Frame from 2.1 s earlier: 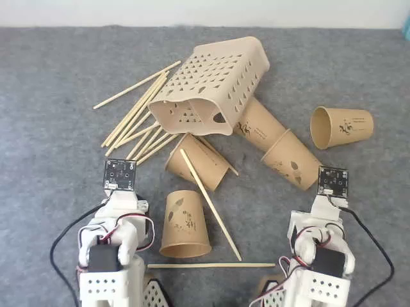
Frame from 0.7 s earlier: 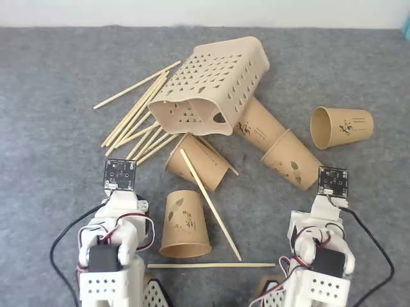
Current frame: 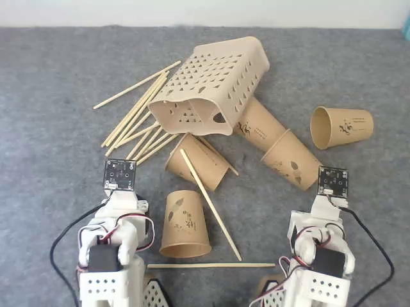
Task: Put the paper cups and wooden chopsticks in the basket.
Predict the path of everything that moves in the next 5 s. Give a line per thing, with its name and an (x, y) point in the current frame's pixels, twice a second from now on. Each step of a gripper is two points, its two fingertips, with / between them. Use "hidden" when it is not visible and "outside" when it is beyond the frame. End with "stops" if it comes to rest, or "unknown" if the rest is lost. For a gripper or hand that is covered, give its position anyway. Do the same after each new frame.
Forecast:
beige plastic basket: (210, 86) (210, 86) (210, 86) (210, 86) (210, 86) (209, 82) (207, 76) (205, 70) (207, 75) stops
brown paper cup: (258, 124) (258, 124) (258, 124) (258, 124) (258, 124) (259, 122) (263, 120) stops
left gripper: (128, 197)/(135, 197) (126, 194)/(132, 194) (117, 178)/(124, 178) (113, 156)/(124, 155) (123, 135)/(144, 131) (138, 117)/(156, 113) (148, 105)/(161, 102) (158, 93)/(166, 90) (171, 61)/(185, 56) (168, 71)/(185, 65) (165, 92)/(183, 86)
right gripper: (306, 216)/(313, 217) (307, 215)/(314, 216) (311, 212)/(318, 213) (318, 199)/(324, 200) (310, 173)/(317, 173) (303, 163)/(311, 164) (302, 165)/(309, 166) (300, 167)/(307, 168) (299, 167)/(306, 168) stops

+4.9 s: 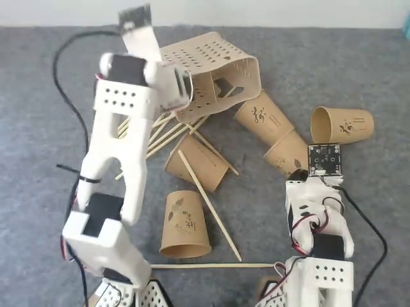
beige plastic basket: (207, 75) (207, 75) (208, 74) (215, 75) (220, 69) (226, 62) stops
brown paper cup: (265, 119) (265, 119) (265, 119) (265, 122) (258, 126) (251, 130) (245, 133) stops
brown paper cup: (294, 159) (294, 159) (294, 159) (293, 161) (290, 166) (287, 172) stops
pile of wooden chopsticks: (152, 123) (152, 127) (152, 129) (152, 130) stops
left gripper: (163, 88)/(181, 82) (170, 111)/(192, 105) (176, 102)/(183, 99) (175, 88)/(182, 86) (177, 66)/(184, 63) (178, 43)/(185, 40) (175, 40)/(198, 35) (154, 54)/(172, 48) (157, 92)/(175, 88) (165, 137)/(186, 134) (168, 153)/(191, 150)

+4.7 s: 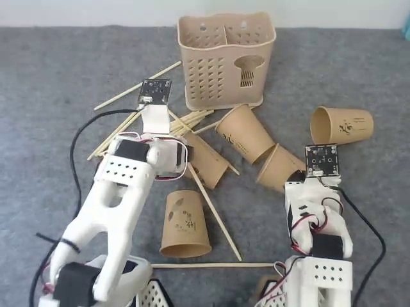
brown paper cup: (198, 160) (199, 157) (196, 156) (193, 157) (196, 157) (197, 155) (206, 161) (232, 176) (242, 184) (242, 184) (241, 178)
left gripper: (168, 155)/(191, 153) (168, 152)/(191, 148) (170, 153)/(187, 150) (168, 154)/(179, 152) (155, 147)/(167, 143) (143, 139)/(156, 133) (176, 142)/(192, 139) (218, 176)/(225, 178) (221, 188)/(229, 192) (203, 170)/(218, 174) (208, 162)/(222, 167)

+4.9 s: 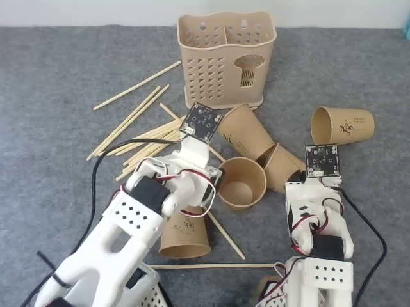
brown paper cup: (242, 184) (235, 155) (229, 126) (230, 77) (240, 10) (242, 5) (244, 23) (247, 42) stops
brown paper cup: (245, 133) (245, 133) (245, 133) (245, 133) (245, 133) (245, 133) (245, 133) (245, 133) (245, 133) (236, 134) (232, 134)
brown paper cup: (286, 172) (286, 172) (286, 172) (286, 172) (286, 172) (286, 172) (286, 172) (286, 172) (286, 172) (276, 173) (272, 176)
left gripper: (209, 167)/(224, 171) (205, 145)/(216, 148) (200, 123)/(209, 125) (201, 78)/(208, 78) (208, 14)/(215, 11) (214, 11)/(221, 8) (215, 16)/(233, 11) (200, 32)/(231, 23) (166, 68)/(190, 61) (130, 127)/(147, 120) (92, 147)/(99, 141)
right gripper: (297, 171)/(304, 171) (297, 171)/(304, 171) (297, 171)/(304, 171) (297, 171)/(304, 171) (297, 171)/(304, 171) (297, 170)/(304, 171) (297, 169)/(304, 170) (297, 169)/(304, 170) (297, 169)/(304, 170) (280, 182)/(287, 181) (245, 214)/(251, 209)

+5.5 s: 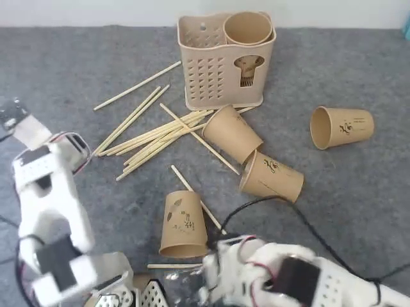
brown paper cup: (184, 226) (186, 220) (192, 204) (198, 178) (208, 136) (238, 34) (251, 13) (254, 18) stops
right gripper: (205, 263)/(209, 247) (199, 245)/(203, 235) (200, 204)/(205, 198) (210, 169)/(216, 163) (227, 124)/(232, 119) (257, 25)/(264, 22) (270, 6)/(277, 5) (270, 15)/(282, 13) (273, 34)/(288, 32) (278, 58)/(293, 57) (270, 61)/(287, 61)

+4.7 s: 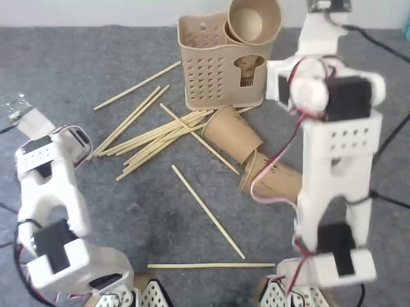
brown paper cup: (254, 20) (254, 20) (253, 21) (251, 27) (248, 33) stops
brown paper cup: (232, 134) (232, 134) (232, 134) (232, 134) (232, 134) (232, 134) (232, 134) (232, 134) (232, 135) (230, 139) (222, 157)
brown paper cup: (271, 177) (271, 177) (271, 177) (271, 177) (271, 177) (271, 177) (271, 177) (271, 177) (271, 177) (272, 181) (277, 184)
left gripper: (75, 152)/(82, 146) (75, 152)/(82, 146) (75, 152)/(82, 146) (76, 152)/(83, 145) (77, 151)/(84, 145) (102, 160)/(111, 156) (153, 155)/(165, 155) (197, 122)/(228, 120) (205, 119)/(234, 117) (213, 126)/(240, 123) (212, 137)/(232, 137)
right gripper: (280, 68)/(295, 67) (263, 57)/(281, 58) (249, 53)/(269, 55) (244, 79)/(260, 79) (238, 104)/(251, 102) (288, 143)/(299, 143) (306, 150)/(314, 152) stops

